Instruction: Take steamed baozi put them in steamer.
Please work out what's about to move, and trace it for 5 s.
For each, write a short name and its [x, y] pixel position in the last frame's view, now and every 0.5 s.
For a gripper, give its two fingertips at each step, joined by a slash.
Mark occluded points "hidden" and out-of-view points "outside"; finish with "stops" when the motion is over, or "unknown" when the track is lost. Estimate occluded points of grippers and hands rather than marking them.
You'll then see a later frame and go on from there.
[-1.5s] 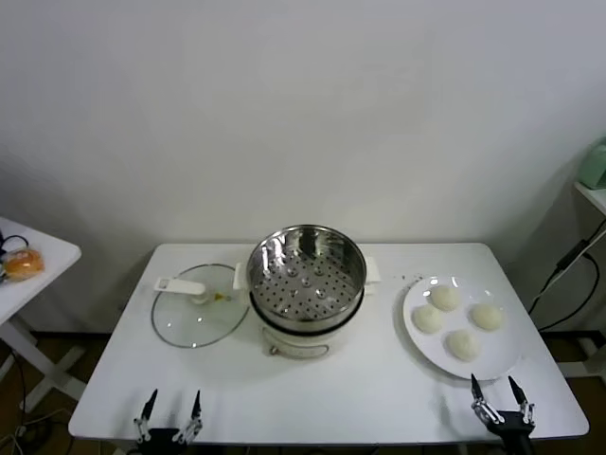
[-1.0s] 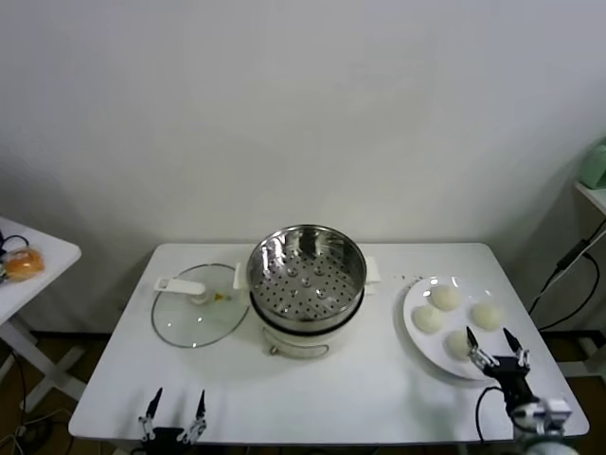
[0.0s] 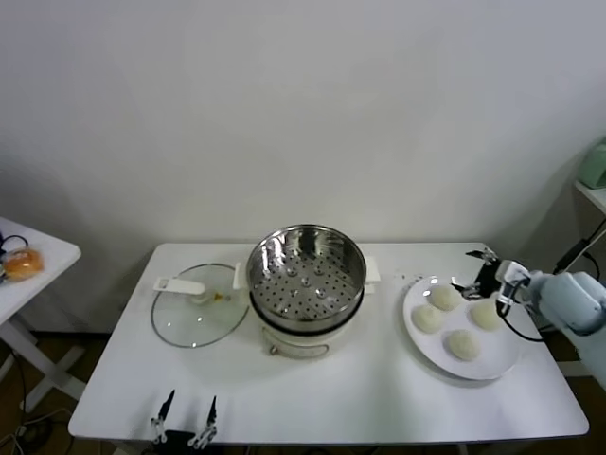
white baozi: [444, 298] [444, 298] [444, 298] [444, 298] [444, 296] [433, 284] [389, 249] [347, 225] [311, 243] [303, 253] [303, 255]
robot's left gripper: [175, 389]/[215, 394] [177, 394]/[217, 400] [175, 397]/[215, 404] stops
robot's right gripper: [461, 257]/[450, 289] [453, 272]/[460, 304] [447, 275]/[456, 304] [444, 282]/[454, 310] [444, 285]/[451, 308] [441, 266]/[449, 286] [393, 211]/[407, 233] [322, 215]/[347, 230] [292, 241]/[318, 248] [291, 251]/[317, 257] [287, 244]/[318, 254]

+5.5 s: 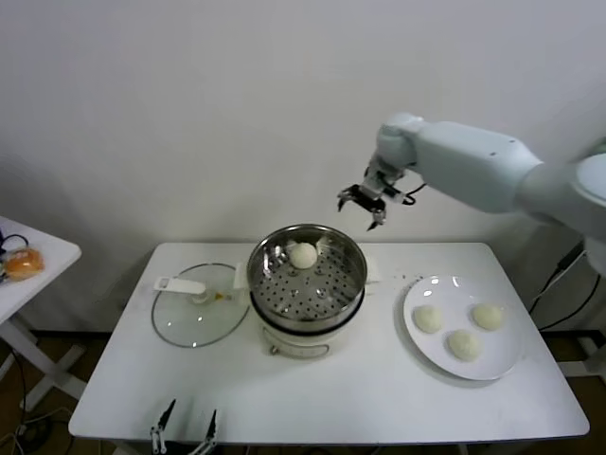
white baozi: [428, 318] [428, 318] [428, 318] [428, 318] [427, 318] [424, 300] [397, 261] [340, 239] [296, 258] [283, 277] [280, 280]
robot's right gripper: [355, 209]/[382, 231] [425, 249]/[442, 280] [429, 288]/[440, 319] [428, 302]/[438, 332] [427, 307]/[435, 334] [424, 296]/[432, 320] [397, 242]/[406, 267] [331, 224]/[339, 251] [291, 250]/[298, 276] [278, 265]/[285, 291] [275, 261]/[283, 292]

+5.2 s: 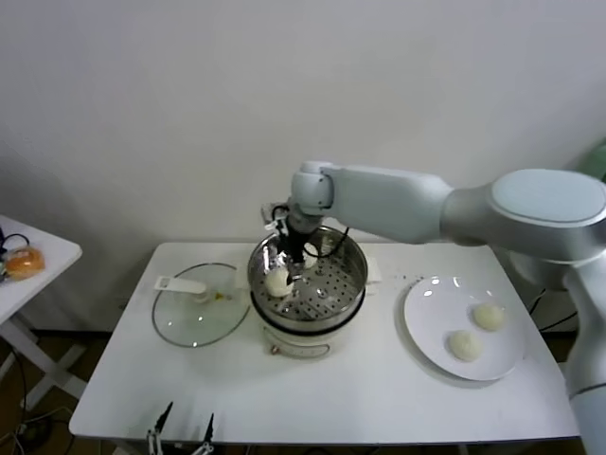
white baozi: [463, 345] [463, 345] [463, 345] [463, 345] [463, 345] [459, 332] [435, 291] [381, 262] [322, 281] [310, 300] [307, 305]
robot's right gripper: [281, 252]/[291, 284] [373, 239]/[387, 270] [443, 285]/[460, 318] [461, 319]/[479, 352] [461, 329]/[478, 362] [459, 329]/[472, 355] [435, 277]/[453, 302] [364, 240]/[393, 257] [308, 275]/[339, 282] [294, 301]/[325, 305] [293, 296]/[330, 302]

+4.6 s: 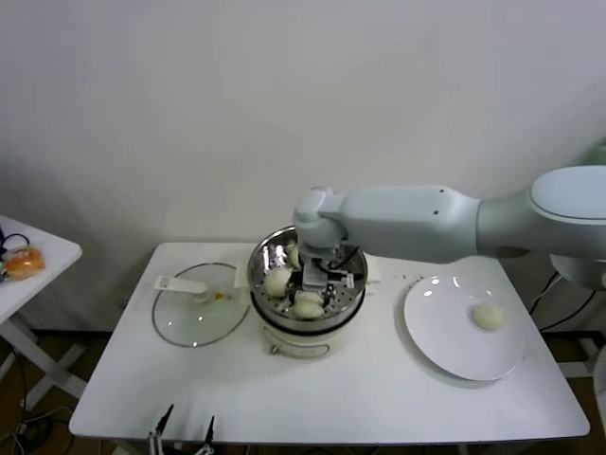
white baozi: [487, 317] [487, 317] [487, 317] [487, 317] [487, 317] [487, 317] [487, 314] [475, 282] [411, 254] [359, 248] [337, 269]
robot's right gripper: [293, 303]/[324, 307] [299, 287]/[336, 295] [389, 247]/[419, 271] [460, 276]/[482, 306] [485, 294]/[503, 324] [487, 301]/[503, 331] [485, 304]/[497, 327] [474, 279]/[486, 301] [416, 227]/[427, 252] [356, 231]/[365, 259] [336, 257]/[344, 285]

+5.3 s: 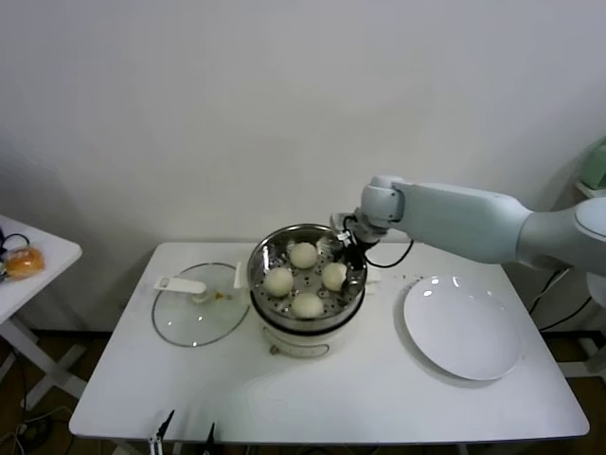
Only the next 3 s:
robot's left gripper: [175, 409]/[214, 421] [173, 409]/[212, 421] [173, 408]/[212, 420] [173, 403]/[213, 415] [174, 399]/[214, 410] stops
robot's right gripper: [336, 262]/[343, 289] [337, 256]/[345, 287] [340, 221]/[341, 255] [357, 218]/[342, 251] [393, 262]/[367, 288] [421, 346]/[388, 362] [436, 372]/[402, 379]

